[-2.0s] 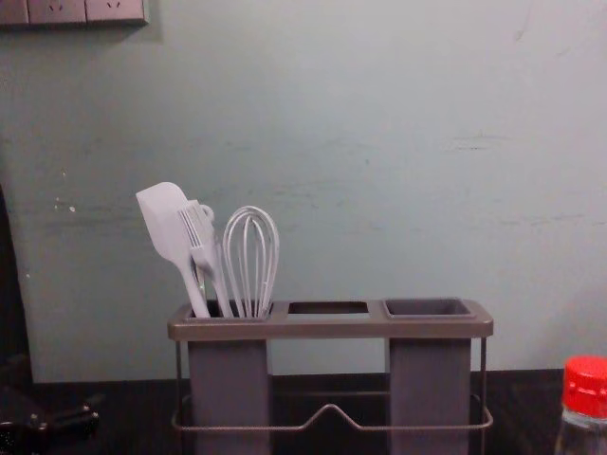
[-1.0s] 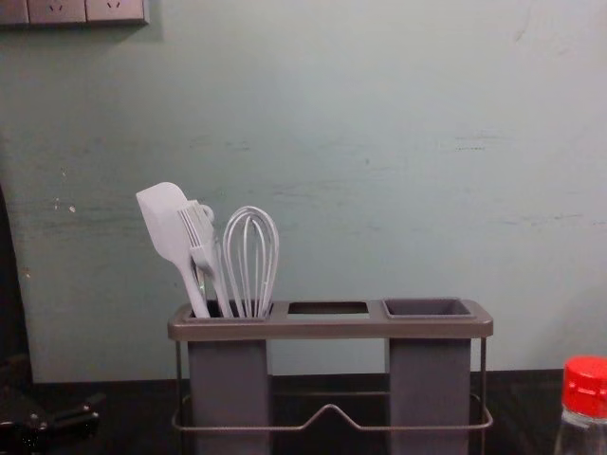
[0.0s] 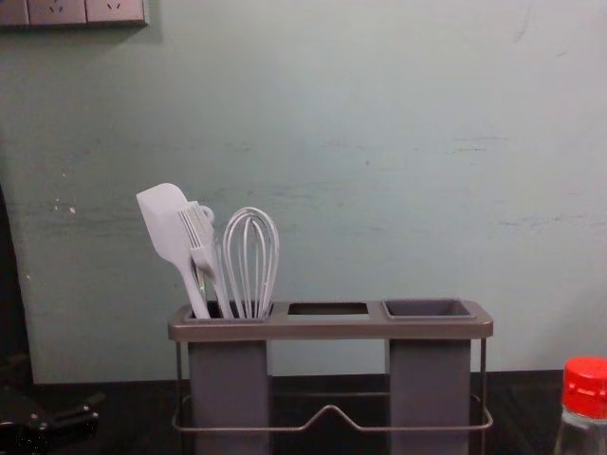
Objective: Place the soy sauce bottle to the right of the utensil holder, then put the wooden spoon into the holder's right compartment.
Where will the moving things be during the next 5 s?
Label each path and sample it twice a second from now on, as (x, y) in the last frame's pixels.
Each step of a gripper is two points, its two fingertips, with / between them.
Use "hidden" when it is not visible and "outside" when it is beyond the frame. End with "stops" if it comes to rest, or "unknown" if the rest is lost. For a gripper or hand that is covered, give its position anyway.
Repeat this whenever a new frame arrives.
soy sauce bottle with red cap: (584, 436) (584, 436) (584, 436) (586, 431) (587, 426) (597, 407) (604, 392) (600, 377) (568, 365) (542, 372) (534, 379)
robot's right gripper: outside (593, 343)/outside (560, 394)/outside (529, 401)/(585, 364) (547, 394)/(576, 373) (582, 317)/(605, 303) outside (595, 285)/outside (545, 269)/(568, 262) (515, 286)/(539, 280) (510, 293)/(534, 287)

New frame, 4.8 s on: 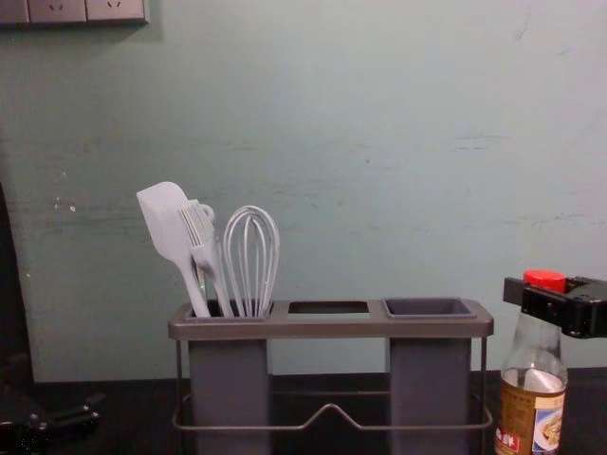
soy sauce bottle with red cap: (534, 377) (533, 381) (528, 385) (523, 390) stops
robot's right gripper: (511, 290)/(534, 284) (509, 294)/(533, 288) (502, 294)/(531, 287) (503, 270)/(560, 257) (525, 281)/(589, 255) (460, 389)/(524, 344) outside/(472, 423) outside/(473, 420) outside outside outside

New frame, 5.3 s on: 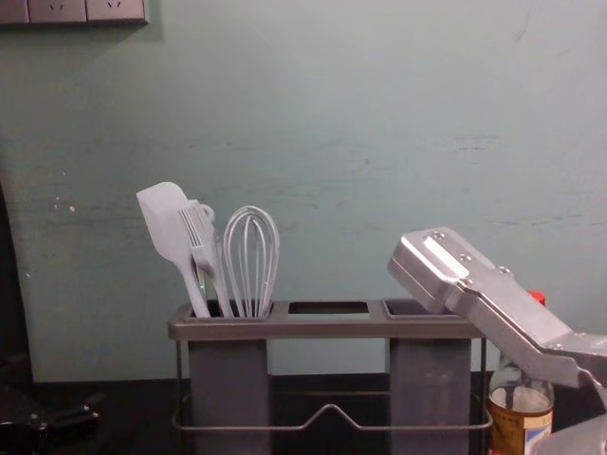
wooden spoon: hidden hidden hidden hidden hidden hidden hidden hidden (453, 440) (482, 413) (500, 358)
robot's right gripper: outside outside outside outside outside outside outside outside (398, 392)/(460, 351) (414, 369)/(476, 331) (423, 334)/(485, 300)

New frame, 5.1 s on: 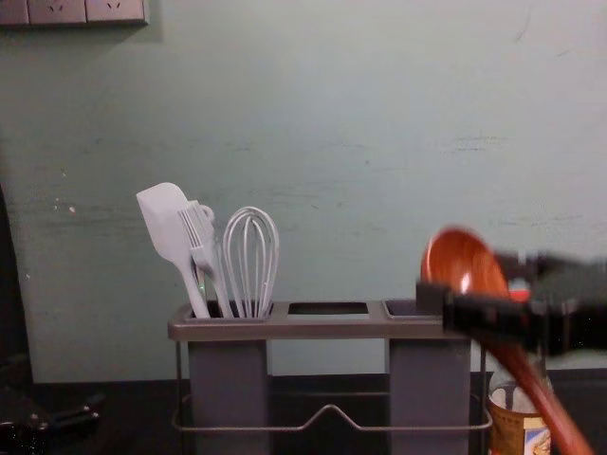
wooden spoon: (503, 346) (472, 276) (442, 207) (422, 177) (396, 155) (377, 163) (382, 202) (389, 235) (397, 255) (402, 263) (403, 289)
robot's right gripper: (424, 294)/(486, 262) (381, 199)/(438, 168) (368, 144)/(425, 117) (354, 124)/(408, 96) (331, 104)/(383, 76) (319, 115)/(372, 87) (322, 155)/(374, 126) (325, 190)/(376, 159) (336, 214)/(387, 182) (339, 218)/(390, 186) (343, 218)/(403, 182)

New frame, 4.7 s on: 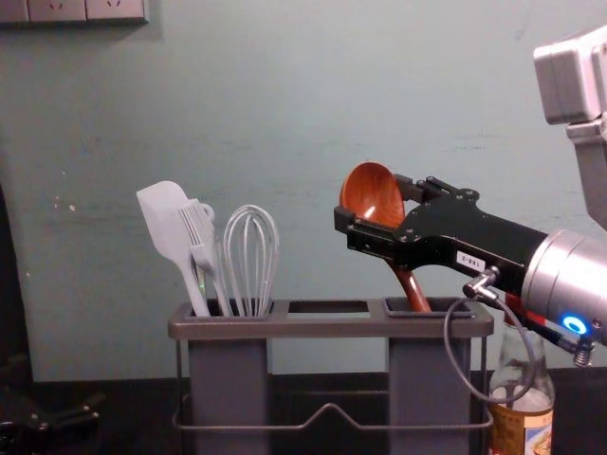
wooden spoon: (403, 264) (402, 305) stops
robot's right gripper: (340, 218)/(391, 186) (344, 214)/(406, 178) (359, 207)/(426, 175) (395, 248)/(467, 215) (448, 383)/(519, 338) outside (595, 369)/outside (555, 374)/outside stops

